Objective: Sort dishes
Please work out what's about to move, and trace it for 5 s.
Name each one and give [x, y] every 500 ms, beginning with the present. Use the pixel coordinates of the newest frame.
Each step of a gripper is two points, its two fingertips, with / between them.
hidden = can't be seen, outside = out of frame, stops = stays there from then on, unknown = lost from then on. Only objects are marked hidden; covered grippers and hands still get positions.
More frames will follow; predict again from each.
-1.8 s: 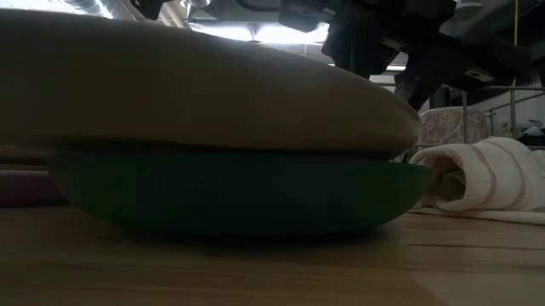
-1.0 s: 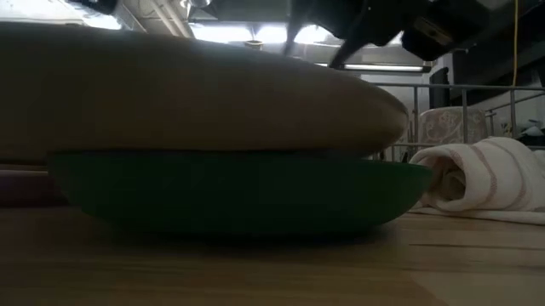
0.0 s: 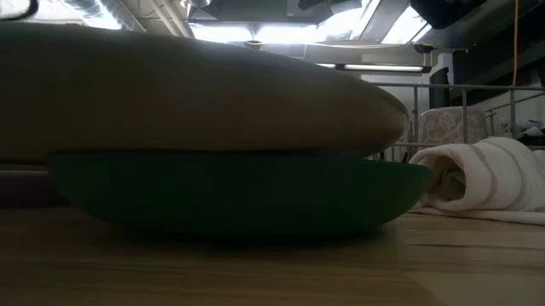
beige plate: [152, 95] [152, 95] [159, 90] [193, 66] [183, 0] hidden hidden hidden [238, 0] stops
robot's left gripper: outside outside outside outside [32, 70]/[32, 69] outside outside outside outside outside outside
robot's right gripper: outside/[304, 7] outside/[296, 14] outside/[292, 17] outside outside outside outside outside outside outside outside

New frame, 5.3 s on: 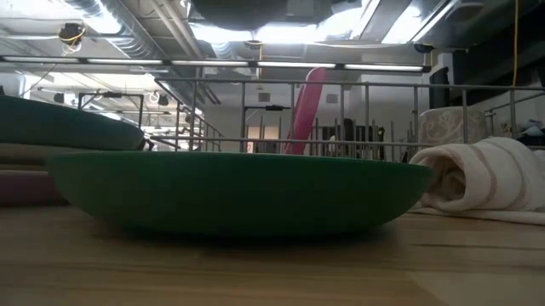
beige plate: [238, 0] [240, 0] [243, 0] [242, 2] [240, 5] [242, 5] [243, 3] [245, 2] [253, 0] [256, 0] [262, 3]
robot's right gripper: outside outside outside outside outside outside outside outside outside outside [299, 1]/[298, 2]

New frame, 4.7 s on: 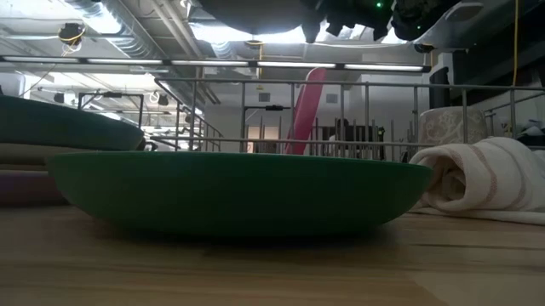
beige plate: [257, 0] [265, 5] [287, 45] [292, 73] [286, 94] [279, 114] [276, 120] [271, 125] [264, 126] [258, 127] [256, 126]
robot's left gripper: outside [182, 9]/[193, 11] [187, 46]/[198, 48] [187, 67]/[198, 67] [188, 70]/[198, 70] [188, 72]/[198, 72] [188, 79]/[198, 79] stops
robot's right gripper: outside [303, 8]/[302, 9] [298, 34]/[299, 35] [306, 49]/[307, 50] [297, 66]/[298, 67] [289, 78]/[290, 79] [281, 97]/[282, 99] [269, 94]/[273, 98] [260, 86]/[268, 96] [254, 78]/[261, 90] [254, 75]/[261, 88]

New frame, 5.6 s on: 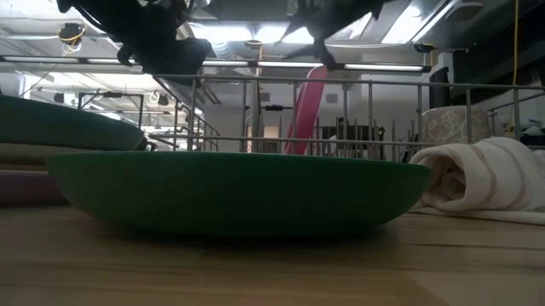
dark green plate: [240, 194] [240, 194] [240, 194] [240, 194] [240, 194] [212, 193] [177, 193] stops
robot's left gripper: [191, 84]/[199, 85] [203, 84]/[209, 82] [194, 74]/[196, 67] [191, 70]/[192, 64] [190, 70]/[191, 65] [190, 70]/[191, 65] [191, 70]/[191, 65] [191, 70]/[191, 65] [191, 70]/[190, 66] [191, 70]/[191, 65] [203, 41]/[203, 35]
robot's right gripper: [275, 44]/[282, 58] outside/[279, 1] [333, 3]/[353, 23] [334, 60]/[367, 77] [338, 132]/[374, 143] [363, 161]/[399, 169] [333, 156]/[370, 170] [320, 150]/[356, 166] [315, 180]/[352, 195] [321, 182]/[324, 183] [295, 145]/[299, 147]

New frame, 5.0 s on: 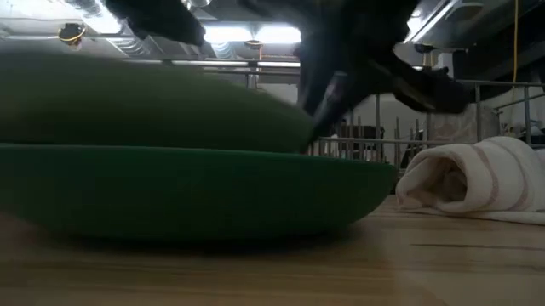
light green plate: [136, 115] [166, 35] [183, 37] [189, 44] [184, 41] [178, 50] [184, 59] [211, 39] [224, 20] [223, 9] [224, 11]
robot's left gripper: [203, 41]/[203, 35] outside [172, 18]/[171, 6] [163, 22]/[162, 9] [166, 30]/[164, 20] [171, 34]/[171, 33] [175, 33]/[175, 32] [185, 21]/[186, 21] outside outside outside
robot's right gripper: [295, 145]/[299, 147] [301, 68]/[303, 69] [304, 55]/[305, 56] [297, 49]/[299, 49] [285, 36]/[287, 37] [276, 30]/[283, 34] [289, 44]/[304, 54] outside outside outside outside

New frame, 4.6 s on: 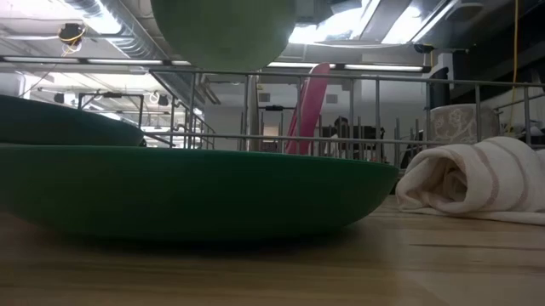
light green plate: [223, 7] [225, 12] [225, 14] [214, 38] [212, 42] [222, 32] [228, 28] [231, 22] [236, 20] [241, 21] [241, 18]
robot's left gripper: outside outside outside [195, 7]/[196, 7] [195, 7]/[195, 8] outside outside outside outside outside outside
robot's right gripper: outside outside outside outside outside outside/[283, 2] outside outside/[280, 1] outside/[279, 1] outside outside

